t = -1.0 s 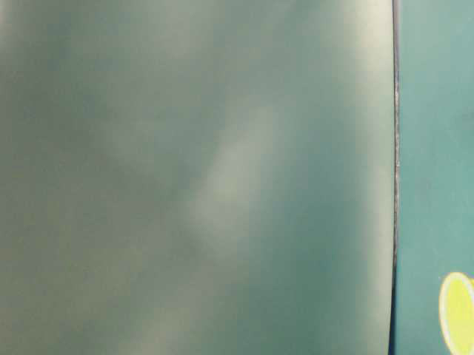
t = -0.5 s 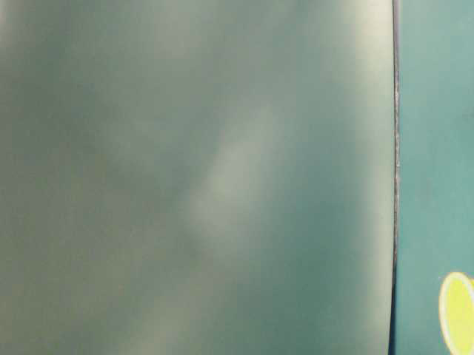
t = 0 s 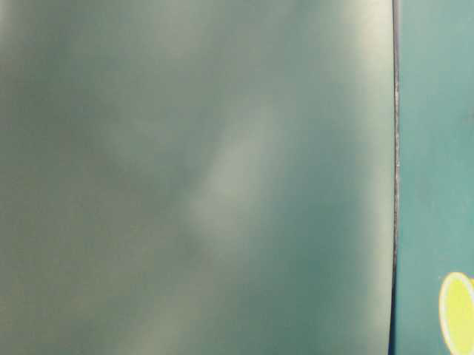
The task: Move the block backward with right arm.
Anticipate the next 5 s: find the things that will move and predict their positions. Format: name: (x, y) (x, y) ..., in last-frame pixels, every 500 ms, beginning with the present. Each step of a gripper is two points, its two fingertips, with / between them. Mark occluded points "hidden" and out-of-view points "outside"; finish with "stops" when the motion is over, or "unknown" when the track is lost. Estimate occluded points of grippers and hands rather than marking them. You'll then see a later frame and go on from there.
orange block: hidden hidden hidden hidden hidden hidden hidden hidden (431, 64) (390, 77) (344, 106)
black robot gripper: outside (227, 26)/(235, 16) (355, 88)/(364, 79) (442, 103)/(445, 95) outside outside outside outside (453, 68)/(448, 64) (408, 82)/(405, 77) (357, 112)/(356, 106)

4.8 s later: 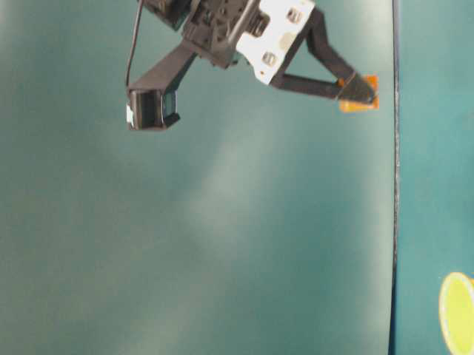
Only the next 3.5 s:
orange block: (359, 94) (327, 120) (308, 113) stops
black robot gripper: (374, 98)/(372, 94) (337, 128)/(336, 121) (317, 121)/(316, 115) stops

